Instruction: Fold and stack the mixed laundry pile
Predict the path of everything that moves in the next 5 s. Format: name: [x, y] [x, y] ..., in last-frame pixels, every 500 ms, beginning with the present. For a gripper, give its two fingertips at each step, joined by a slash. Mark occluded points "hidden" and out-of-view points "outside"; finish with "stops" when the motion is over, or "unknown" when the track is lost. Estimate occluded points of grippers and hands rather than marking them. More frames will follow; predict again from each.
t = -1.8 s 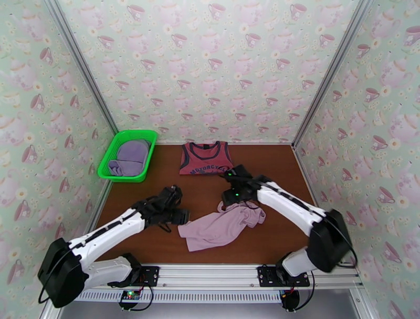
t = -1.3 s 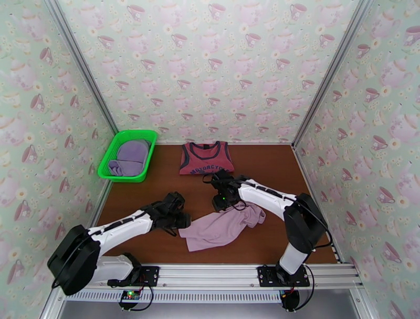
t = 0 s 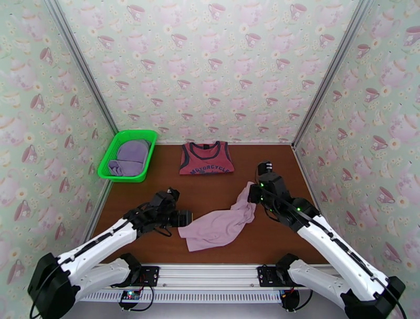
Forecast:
pink tank top: [220, 224] [220, 223] [217, 203] [211, 208] [209, 192] [208, 189] [213, 193] [217, 196] stops
left gripper: [190, 214]/[189, 222] [188, 212]/[188, 217] [175, 188]/[175, 191] [148, 192]/[148, 194] [165, 167]/[165, 170] [175, 193]/[175, 196] [175, 195]/[174, 202] [175, 189]/[174, 197] [177, 188]/[175, 195] [175, 188]/[175, 194] [175, 189]/[174, 192]
right gripper: [251, 192]/[251, 194] [257, 194]/[257, 196] [267, 188]/[267, 191] [281, 175]/[280, 179] [251, 157]/[251, 159] [246, 182]/[246, 184] [248, 197]/[247, 203] [250, 198]/[249, 207] stops

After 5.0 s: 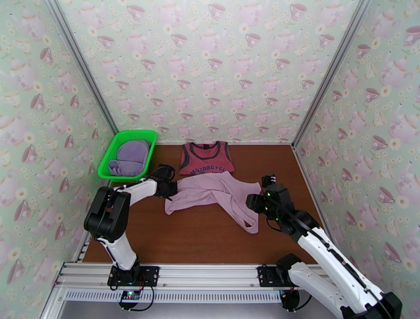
pink tank top: [217, 196] [216, 196] [212, 198] [209, 199] [209, 200] [209, 200] [208, 190] [206, 173] [207, 123] [202, 155] [197, 187]
left gripper: [175, 189]/[174, 192] [173, 185]/[173, 187] [168, 209]/[168, 211] [164, 223]/[164, 224] [161, 216]/[161, 218] [161, 215]/[161, 217] [156, 186]/[156, 188] [156, 134]/[156, 136] [157, 107]/[157, 109] [152, 151]/[152, 153] [147, 196]/[147, 198]
right gripper: [247, 198]/[247, 207] [246, 197]/[246, 206] [240, 197]/[242, 206] [243, 220]/[249, 225] [245, 237]/[255, 240] [247, 230]/[249, 232] [266, 199]/[268, 200] [261, 158]/[262, 159] [260, 135]/[261, 136] [253, 178]/[255, 179] [247, 221]/[248, 222]

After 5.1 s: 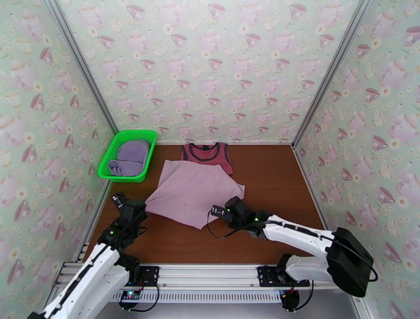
pink tank top: [196, 194] [197, 198] [198, 203] [200, 205] [200, 206] stops
left gripper: [146, 205]/[146, 207] [145, 214]/[145, 216] [145, 222]/[145, 224] [147, 227]/[147, 229] [148, 230]/[148, 232] [148, 231]/[148, 233] [148, 232]/[148, 234] [148, 234]/[148, 236] [155, 217]/[155, 219] [160, 207]/[160, 209] [161, 189]/[164, 193]
right gripper: [245, 230]/[247, 231] [243, 232]/[244, 233] [240, 234]/[242, 236] [239, 239]/[242, 241] [227, 249]/[232, 251] [219, 254]/[224, 256] [217, 254]/[221, 256] [215, 255]/[217, 256] [225, 244]/[226, 246] [222, 236]/[224, 237] [220, 215]/[224, 219]

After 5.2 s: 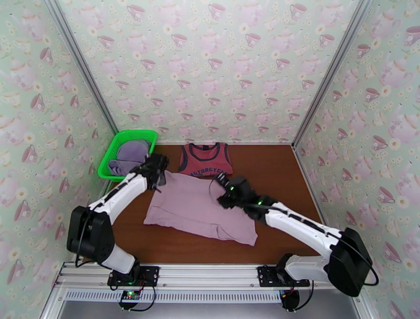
left gripper: [160, 179]/[166, 184] [162, 176]/[168, 179] [164, 173]/[171, 174] [166, 174]/[170, 174] [168, 174]/[170, 174] [168, 175]/[170, 175] [167, 171]/[169, 171] [166, 169]/[168, 169] [164, 182]/[166, 182] [161, 194]/[164, 195] [160, 190]/[164, 194]
right gripper: [220, 202]/[226, 208] [217, 196]/[223, 202] [215, 191]/[221, 196] [215, 184]/[220, 189] [215, 182]/[219, 185] [216, 182]/[218, 184] [220, 184]/[221, 185] [222, 188]/[224, 189] [218, 201]/[220, 202] [218, 208]/[220, 211] [216, 204]/[220, 209]

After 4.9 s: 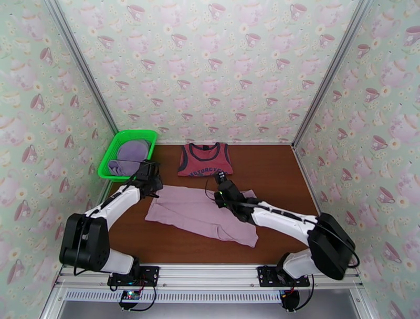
pink tank top: [204, 213] [204, 213] [204, 213] [212, 207] [221, 201] [226, 197] [226, 197] [226, 197] [229, 196] [232, 196] [236, 196]
left gripper: [158, 189]/[163, 193] [168, 196]/[171, 198] [165, 196]/[167, 198] [166, 198]/[167, 201] [167, 200]/[167, 205] [169, 199]/[169, 204] [171, 192]/[172, 195] [173, 186]/[176, 186] [182, 183]/[184, 183] [191, 180]/[193, 180] [206, 179]/[208, 179]
right gripper: [216, 203]/[220, 208] [215, 211]/[217, 213] [228, 205]/[230, 207] [239, 195]/[241, 197] [251, 185]/[253, 187] [242, 186]/[245, 188] [206, 204]/[210, 204] [169, 222]/[175, 220] [179, 219]/[184, 218] [190, 217]/[193, 217] [207, 218]/[209, 218]

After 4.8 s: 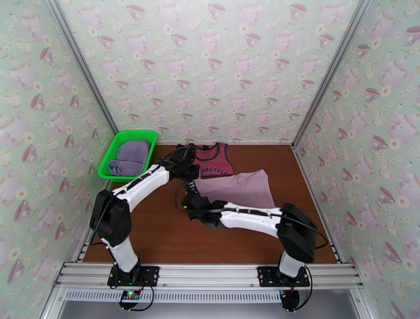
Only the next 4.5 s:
pink tank top: [234, 196] [239, 196] [240, 196] [240, 196] [240, 196] [233, 214] [229, 221] [228, 222] [228, 222] [213, 218]
left gripper: [196, 179]/[198, 179] [220, 179]/[222, 179] [226, 181]/[228, 181] [227, 177]/[234, 175] [211, 189]/[214, 189] [209, 191]/[212, 192] [208, 189]/[211, 190] [198, 198]/[200, 199] [201, 198]/[203, 199] [197, 187]/[200, 188]
right gripper: [196, 215]/[198, 216] [222, 221]/[224, 222] [233, 220]/[235, 221] [246, 218]/[253, 221] [229, 215]/[231, 217] [208, 222]/[210, 224] [200, 220]/[202, 222] [224, 202]/[225, 204] [228, 202]/[230, 204] [219, 204]/[221, 206]

